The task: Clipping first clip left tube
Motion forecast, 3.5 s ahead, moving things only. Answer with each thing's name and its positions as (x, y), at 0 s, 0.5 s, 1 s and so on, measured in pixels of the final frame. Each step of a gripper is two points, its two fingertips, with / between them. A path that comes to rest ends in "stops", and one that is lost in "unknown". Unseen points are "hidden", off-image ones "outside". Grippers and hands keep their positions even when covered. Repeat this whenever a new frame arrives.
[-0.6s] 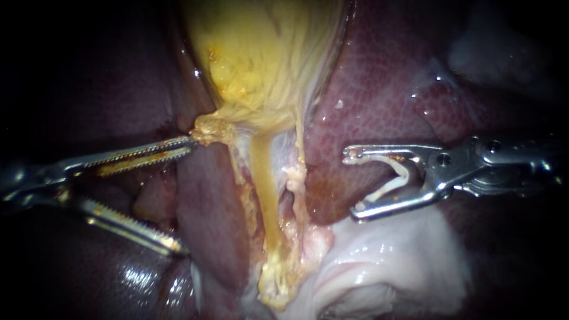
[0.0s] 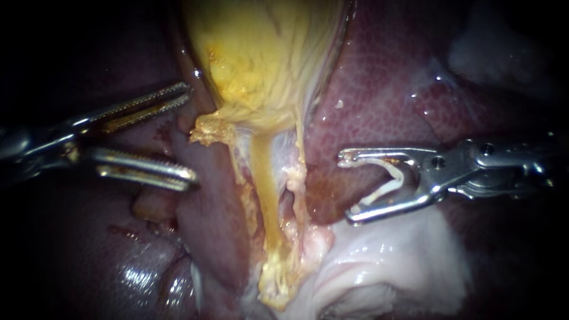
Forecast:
white surgical clip: (377, 183) (376, 184) (374, 185) (327, 204) (290, 226) (276, 247) (259, 259) (255, 260)
left gripper: (188, 90)/(196, 180) (201, 101)/(205, 150) (214, 113)/(214, 120) (207, 117)/(207, 124) (208, 122)/(208, 129) (210, 118)/(210, 125) (222, 120)/(222, 127) (226, 124)/(226, 131)
right gripper: (339, 157)/(348, 219) (337, 159)/(346, 220) (336, 160)/(345, 220) (294, 183)/(299, 240) (267, 205)/(265, 256) (250, 228)/(257, 279) (231, 242)/(244, 291) (226, 255)/(235, 279)

